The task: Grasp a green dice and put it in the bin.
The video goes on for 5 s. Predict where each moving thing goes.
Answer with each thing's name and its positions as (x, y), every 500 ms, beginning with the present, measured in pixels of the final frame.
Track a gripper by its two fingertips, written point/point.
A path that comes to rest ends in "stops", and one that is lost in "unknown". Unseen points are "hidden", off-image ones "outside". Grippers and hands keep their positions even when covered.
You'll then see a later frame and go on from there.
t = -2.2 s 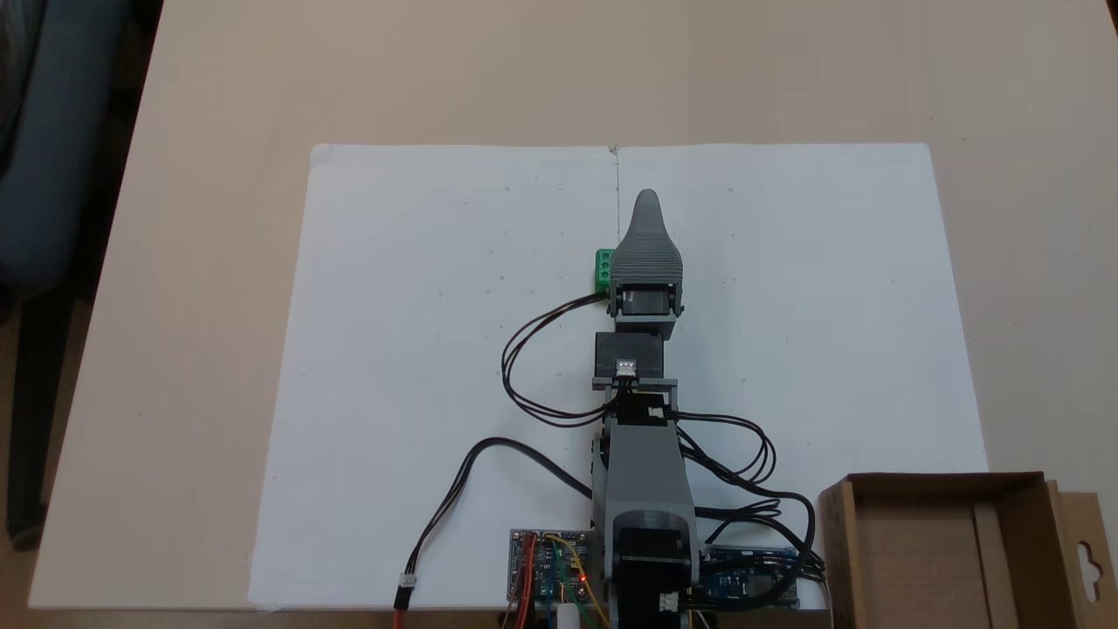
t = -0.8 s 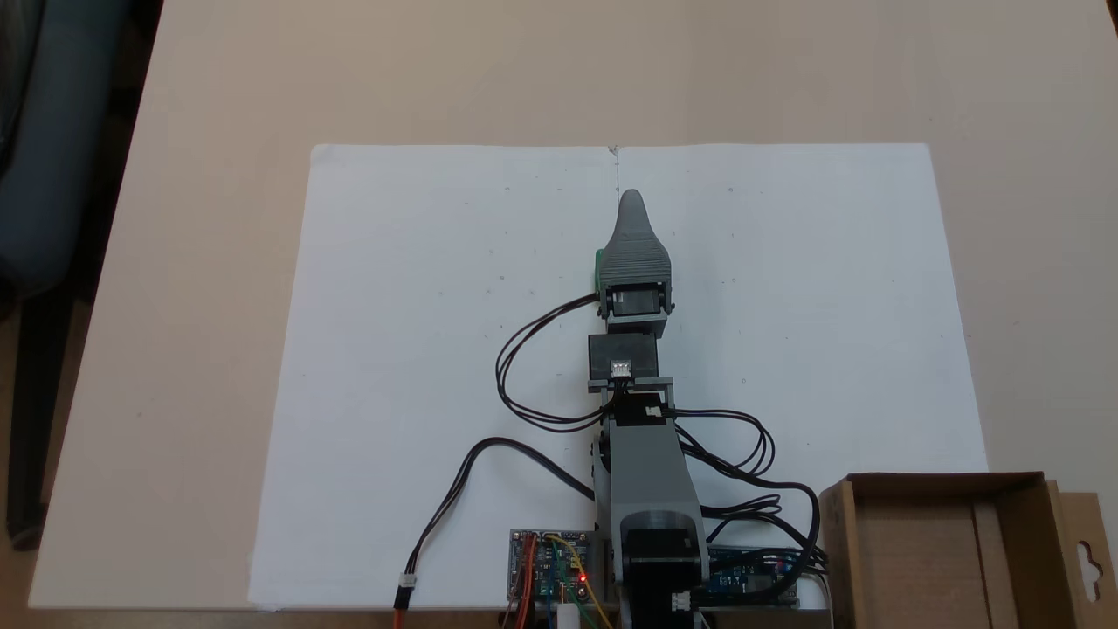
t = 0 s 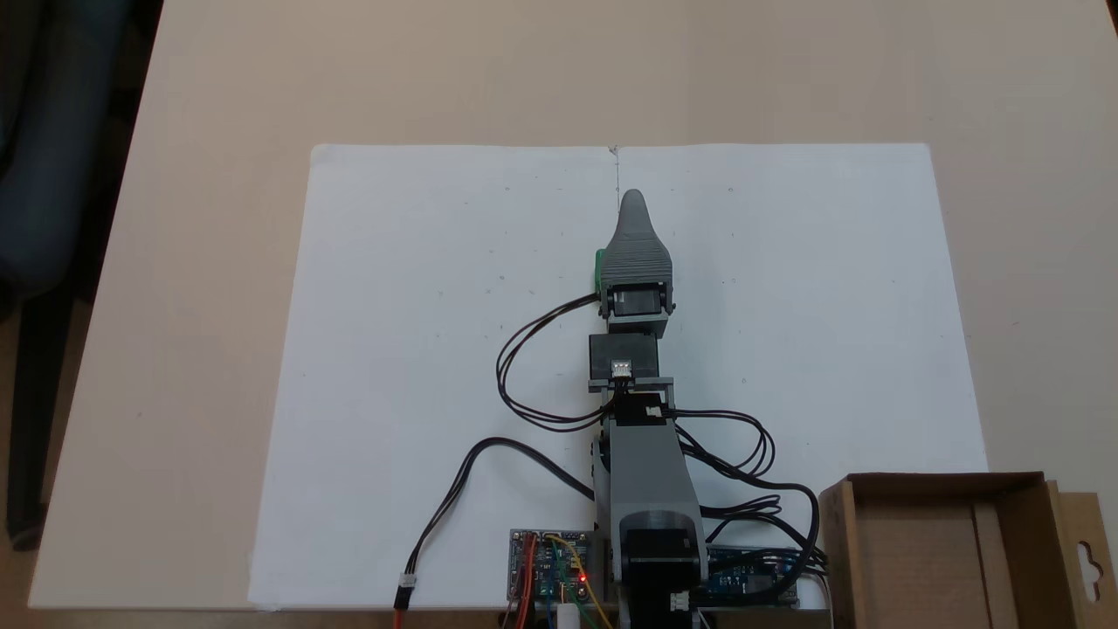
gripper: (637, 201)/(630, 211) (638, 198)/(631, 206) (644, 104)/(638, 142) (651, 81)/(643, 145) (652, 178)/(638, 249) (649, 193)/(634, 259) (639, 158)/(625, 225) (627, 162)/(618, 230) (624, 171)/(618, 236) (618, 172)/(612, 234) (615, 179)/(610, 241)

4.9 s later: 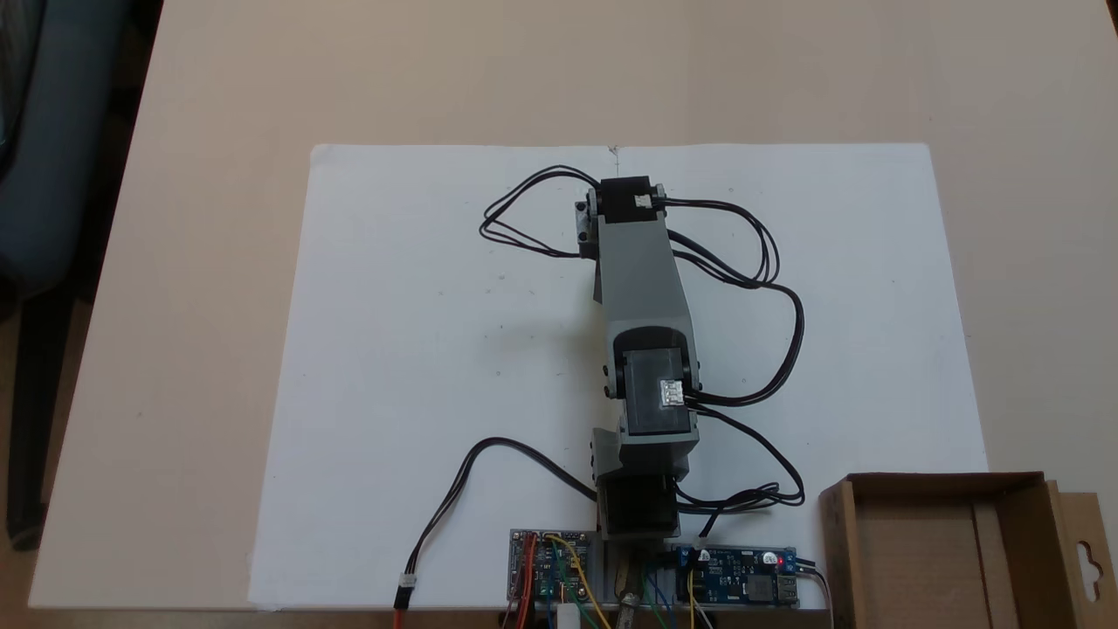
gripper: (614, 179)/(609, 241) (614, 175)/(609, 236) (613, 188)/(608, 245) (612, 194)/(608, 250) (615, 200)/(610, 251) (613, 221)/(610, 251) (617, 216)/(614, 245) (641, 141)/(636, 175) (910, 213)/(886, 242) (1060, 478)/(1019, 492) (1069, 535)/(1025, 545)

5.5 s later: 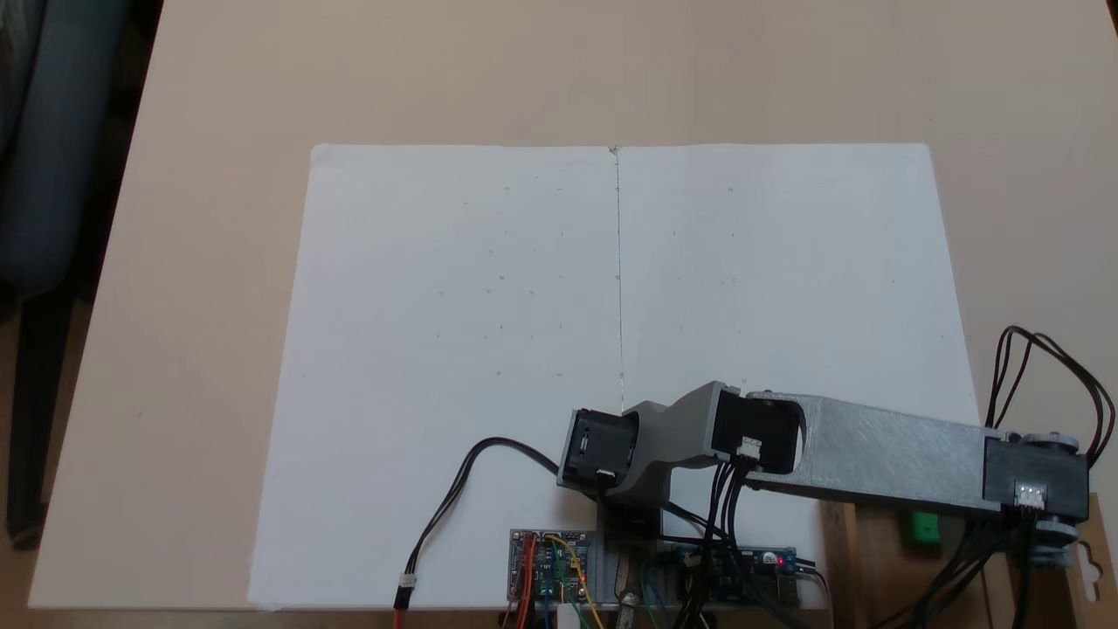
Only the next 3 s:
gripper: (1111, 540)/(1044, 544) (1100, 268)/(1020, 303) (789, 36)/(758, 109) (692, 42)/(677, 110) (656, 97)/(646, 154) (623, 154)/(618, 194) (637, 185)/(631, 207)

